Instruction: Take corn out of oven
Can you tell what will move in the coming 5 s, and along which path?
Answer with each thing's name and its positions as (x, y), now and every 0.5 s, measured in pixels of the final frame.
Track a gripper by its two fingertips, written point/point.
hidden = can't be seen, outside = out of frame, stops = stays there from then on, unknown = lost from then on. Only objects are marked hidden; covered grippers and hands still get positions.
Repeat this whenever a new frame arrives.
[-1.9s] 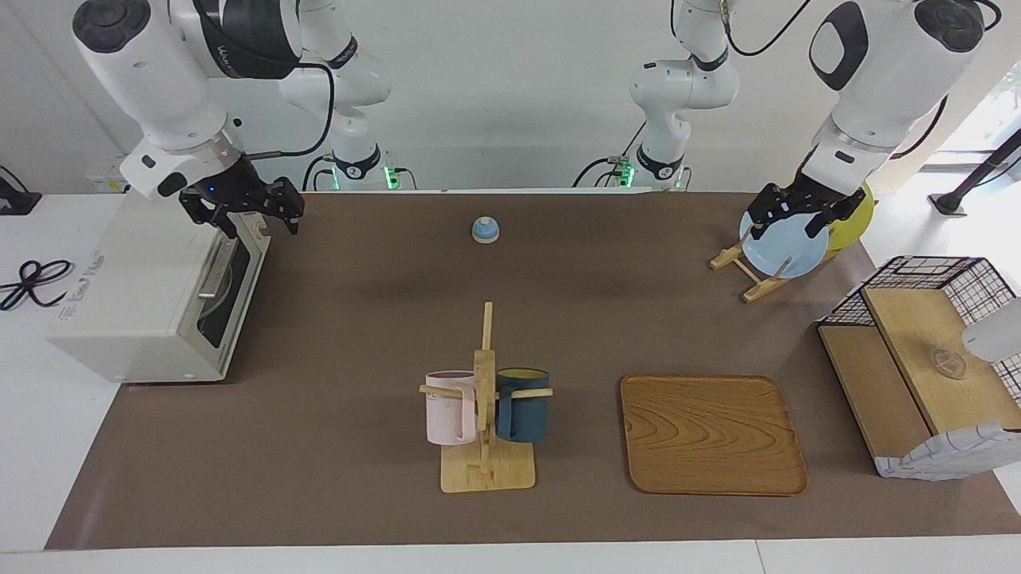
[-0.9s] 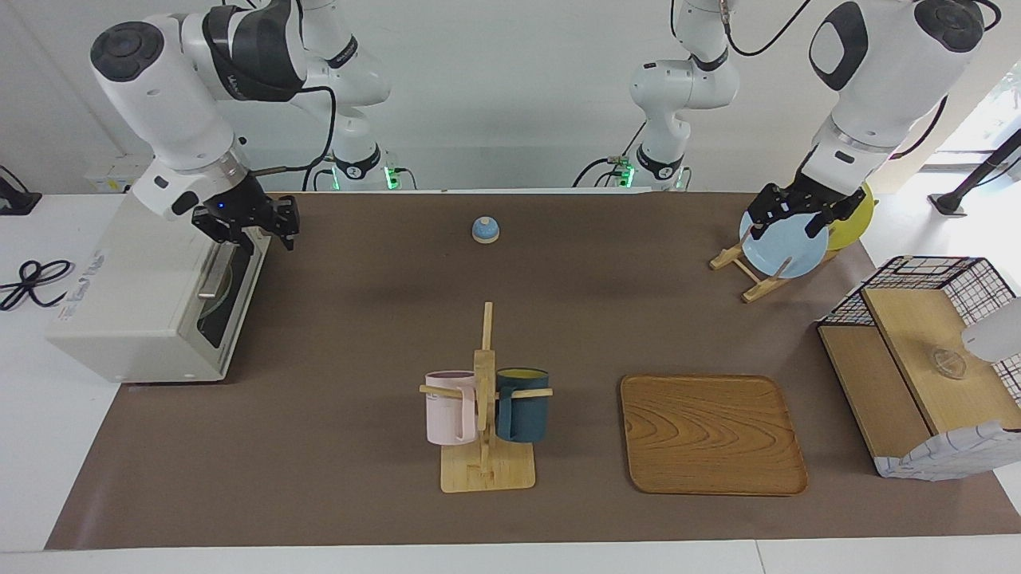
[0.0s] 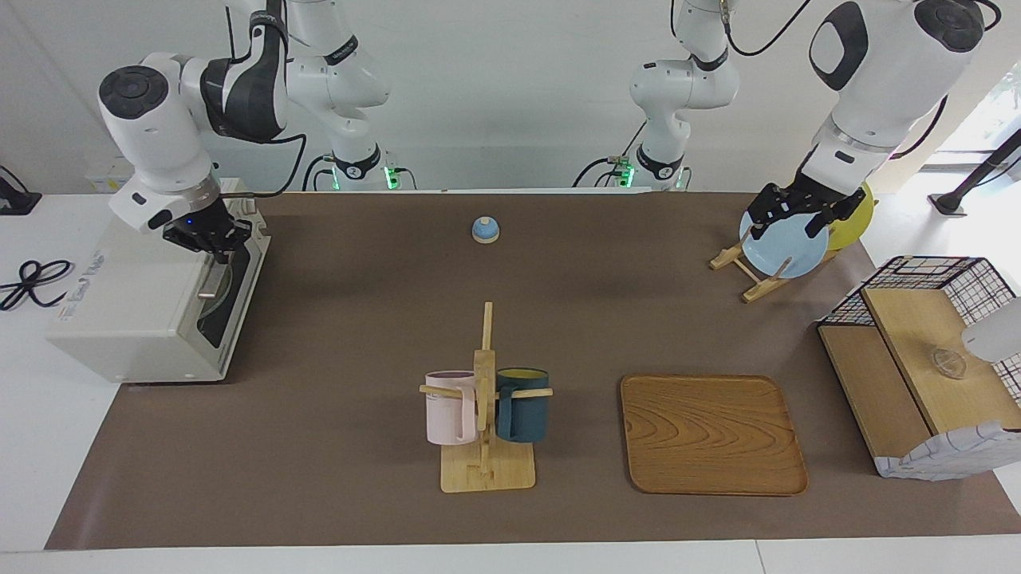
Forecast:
oven door with glass window: (230, 295) (230, 295) (230, 295) (244, 295) (271, 305) (281, 314) stops
yellow corn cob: hidden hidden hidden (209, 287) (216, 287) (232, 290) stops
robot's right gripper: (222, 260)/(223, 260) (220, 261)/(220, 261) (225, 266)/(226, 266) (272, 282)/(272, 282) (313, 314)/(313, 314) (324, 325)/(325, 325) (336, 317)/(336, 317) (281, 288)/(308, 291) (275, 287)/(299, 289) (273, 290)/(294, 291) (277, 288)/(278, 288)

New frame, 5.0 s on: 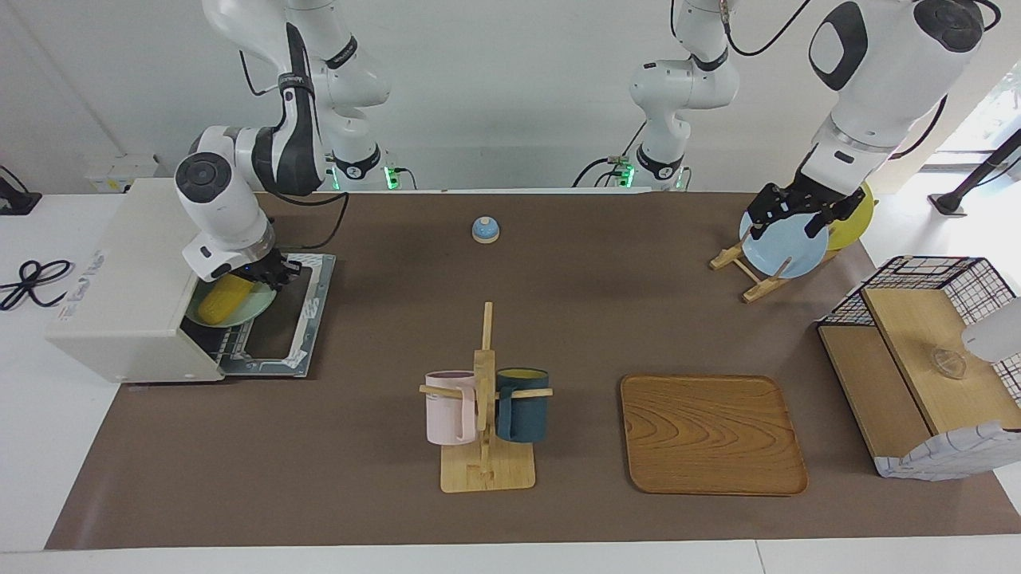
oven door with glass window: (281, 314) (281, 314) (281, 314) (281, 314) (281, 314) (281, 314) (281, 314) (281, 314) (266, 304) (240, 296) (230, 295)
light green plate: (231, 290) (327, 295) (427, 299) (481, 306) (491, 310) stops
yellow corn cob: (228, 289) (317, 290) (412, 292) (472, 301) (494, 309) stops
robot's left gripper: (759, 236)/(810, 233) (759, 236)/(810, 233) (759, 236)/(810, 233) (759, 236)/(810, 233) (759, 236)/(810, 233) (746, 236)/(798, 235) (617, 230)/(666, 241) (526, 272)/(569, 286) (492, 296)/(532, 309) (482, 304)/(522, 317) (484, 308)/(505, 312)
robot's right gripper: (276, 288)/(278, 288) (339, 285)/(341, 285) (474, 282)/(475, 282) (526, 296)/(527, 296) (515, 301)/(534, 302) (413, 303)/(414, 303) (350, 307)/(350, 307) (328, 308)/(329, 308) (314, 296)/(315, 296) (237, 259)/(238, 258) (236, 248)/(237, 247)

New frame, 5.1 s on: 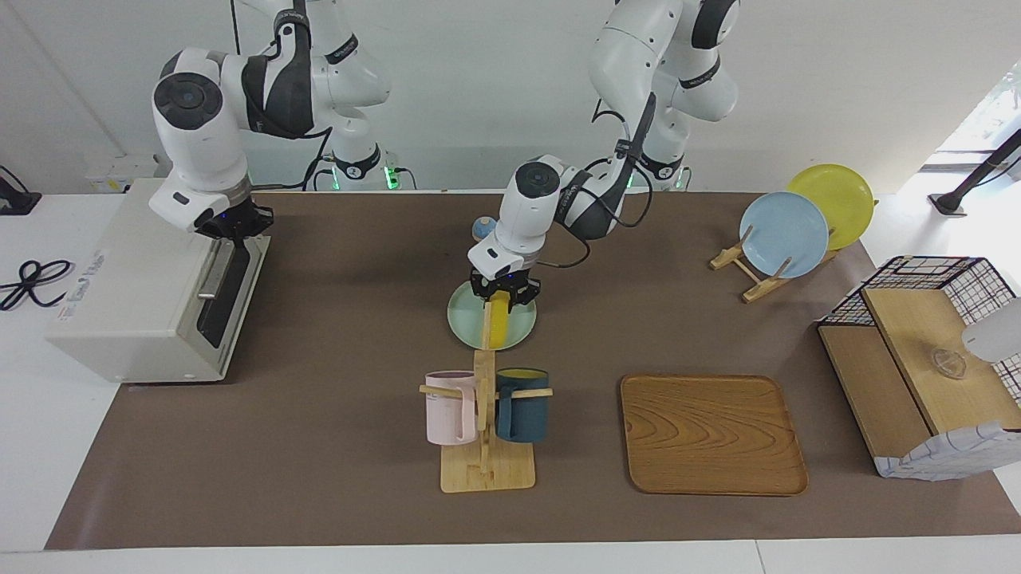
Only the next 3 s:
yellow corn cob: (498, 314) (608, 335) (719, 382) (721, 432) stops
robot's left gripper: (486, 309)/(506, 313) (584, 323)/(607, 323) (704, 377)/(726, 376) (705, 429)/(726, 428) (698, 428)/(735, 427) (761, 357)/(808, 353) (791, 215)/(843, 212)
robot's right gripper: (238, 244)/(239, 244) (252, 244)/(274, 241) (251, 231)/(307, 226) (251, 242)/(307, 240) stops

